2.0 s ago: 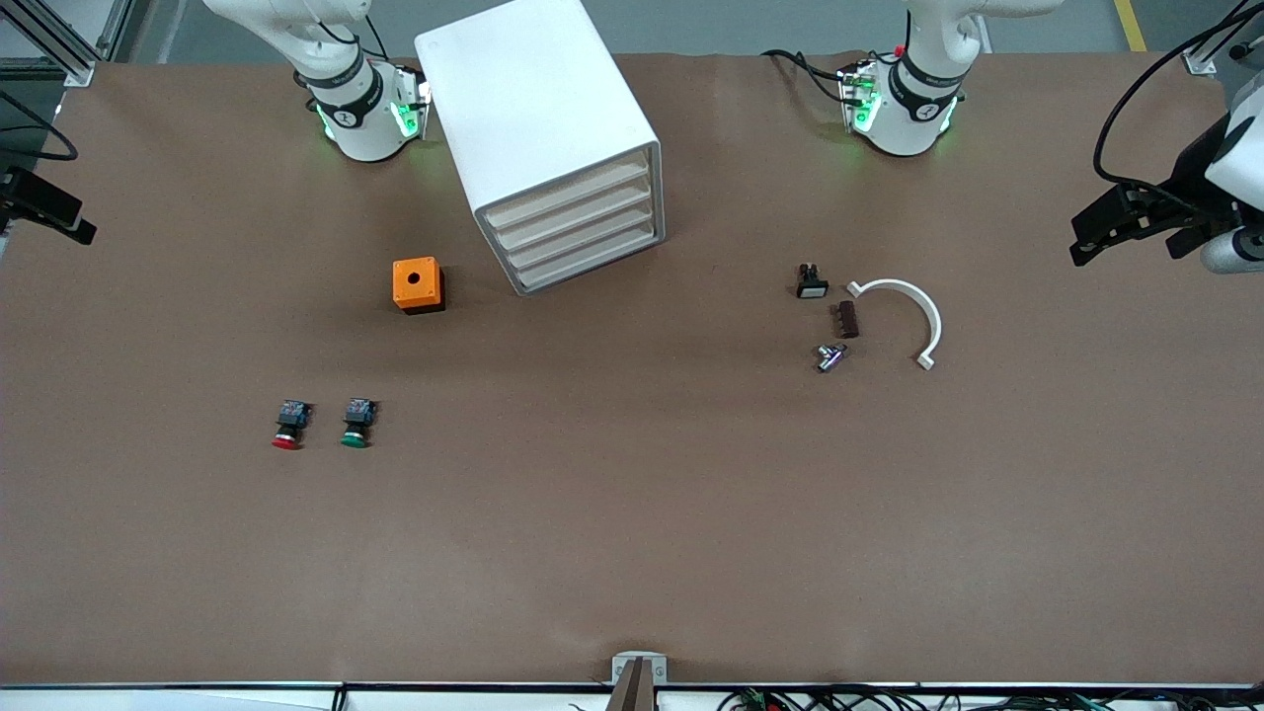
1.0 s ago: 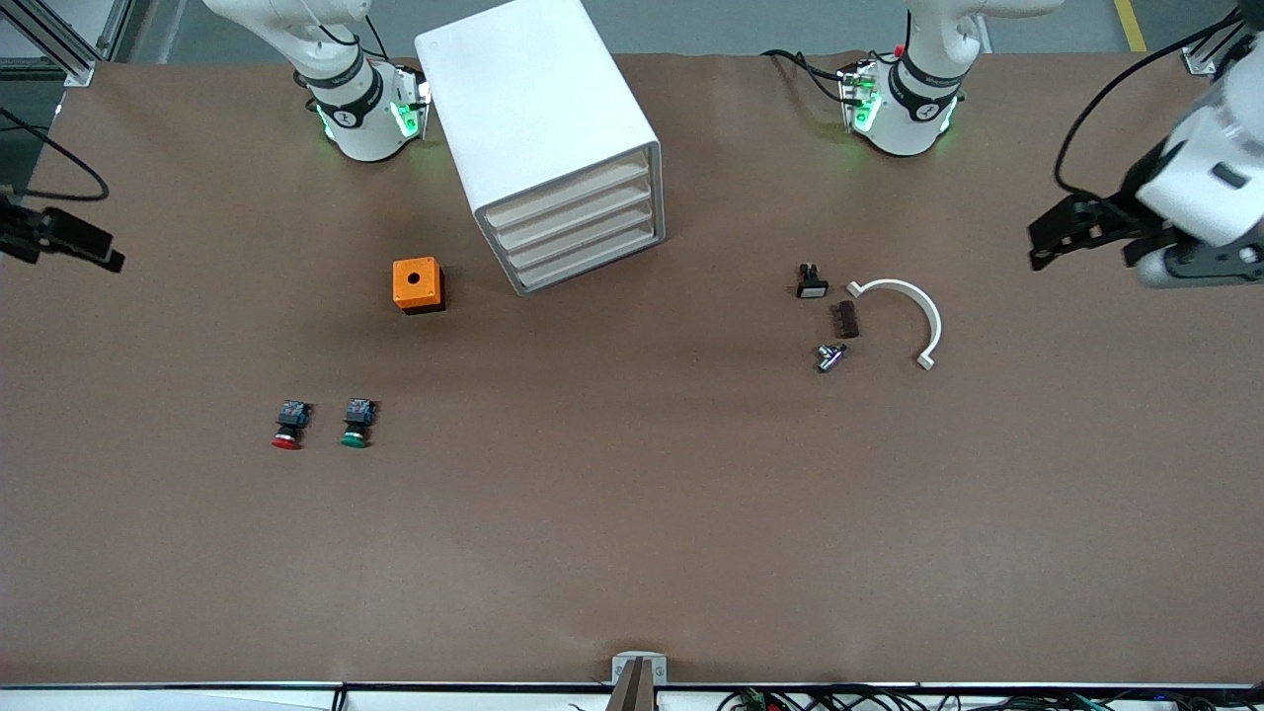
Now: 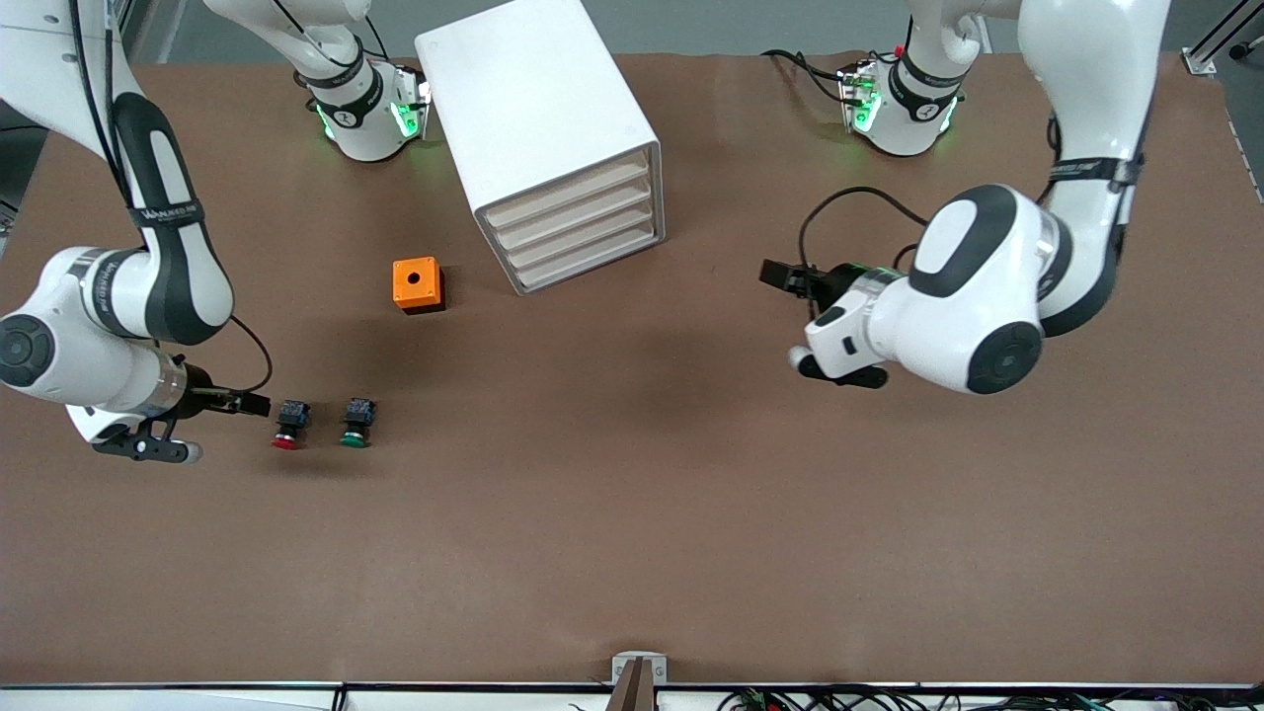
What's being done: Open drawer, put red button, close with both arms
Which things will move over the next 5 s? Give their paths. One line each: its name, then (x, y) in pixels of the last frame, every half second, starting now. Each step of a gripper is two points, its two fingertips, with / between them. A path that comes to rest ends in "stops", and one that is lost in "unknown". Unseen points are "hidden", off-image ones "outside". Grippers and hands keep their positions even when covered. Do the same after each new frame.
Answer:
red push button: (290, 425) (290, 425) (290, 425) (284, 423) (269, 419) (253, 415) (270, 403) (357, 364) (454, 314) (522, 282) (561, 267)
white cabinet drawer: (573, 213) (573, 213) (573, 213) (573, 213) (573, 213) (573, 213) (576, 219) (586, 235) (593, 247) stops
robot's left gripper: (769, 269)/(824, 282) (674, 252)/(717, 271) (631, 235)/(656, 260) (597, 212)/(616, 240) (572, 198)/(590, 227) (566, 202)/(573, 212) (572, 217)/(574, 220) (603, 271)/(604, 274) (613, 282)/(617, 287) (636, 299)/(655, 320) (710, 328)/(735, 353)
robot's right gripper: (207, 401)/(261, 408) (244, 406)/(293, 418) (259, 404)/(307, 416) (283, 408)/(304, 413) (279, 413)/(300, 417) (245, 408)/(269, 413) (252, 378)/(280, 384) (369, 331)/(393, 348) (486, 273)/(503, 295) (545, 256)/(560, 278) (577, 242)/(589, 263)

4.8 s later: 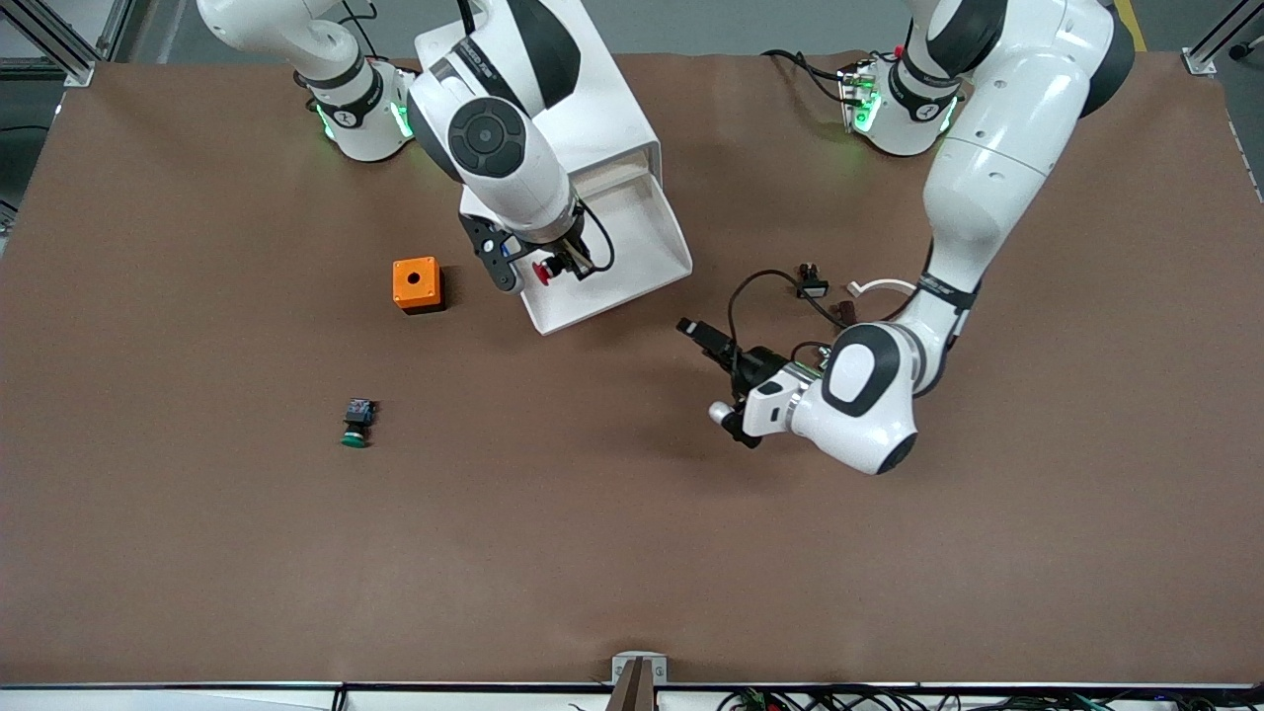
red push button: (557, 265) (567, 269) (580, 272) (589, 273) (589, 271) (581, 262) (568, 233) hidden hidden hidden hidden
white cabinet drawer: (593, 247) (593, 247) (593, 247) (593, 247) (593, 247) (587, 241) (578, 226) (574, 217) stops
robot's left gripper: (681, 324)/(704, 346) (729, 337)/(760, 364) (739, 355)/(784, 376) (719, 371)/(772, 379) (659, 350)/(713, 342) (608, 320)/(659, 301) (566, 279)/(616, 262) (539, 249)/(588, 231) (534, 246)/(584, 229) (600, 338)/(654, 329) (701, 402)/(760, 400)
robot's right gripper: (572, 241)/(585, 262) (584, 244)/(596, 265) (596, 248)/(608, 268) (591, 234)/(616, 275) (488, 176)/(522, 238) (265, 165)/(319, 217) (82, 193)/(151, 217) (13, 223)/(93, 237) outside/(79, 253) stops

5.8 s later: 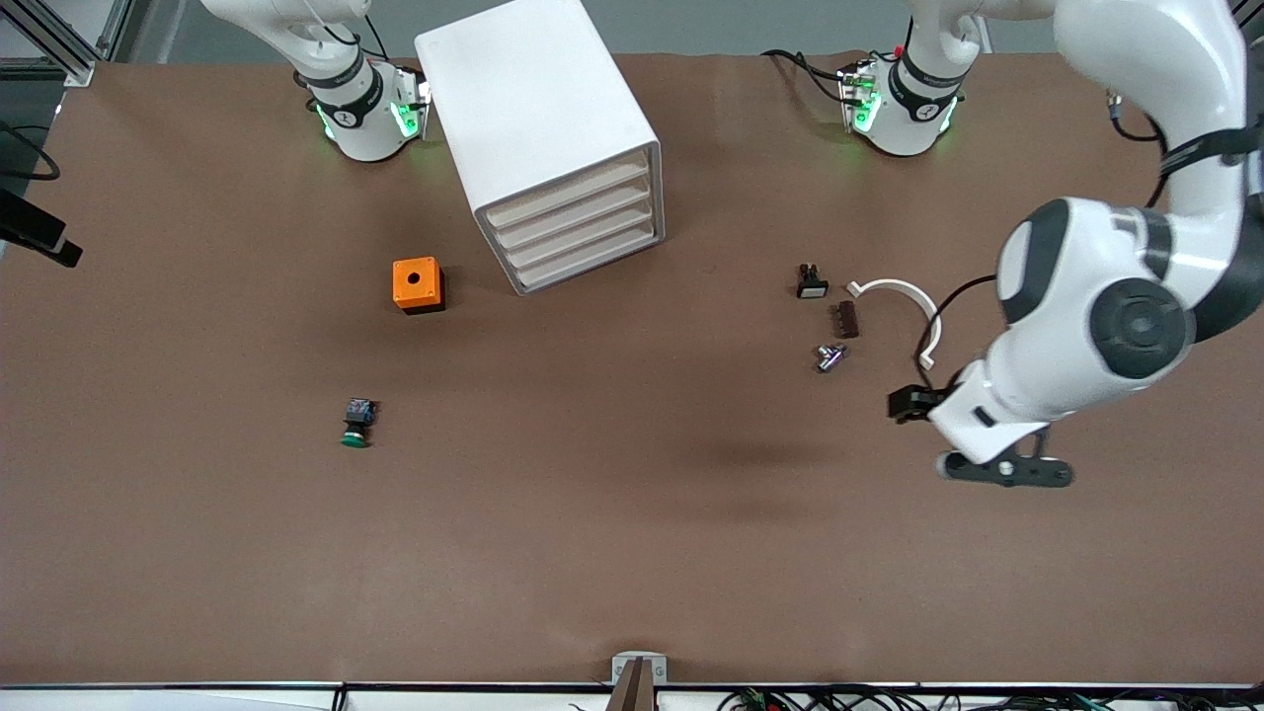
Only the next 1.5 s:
robot's left gripper: (899, 418)/(969, 423) (1006, 365)/(1084, 364) (1092, 267)/(1179, 262) (1104, 213)/(1193, 206)

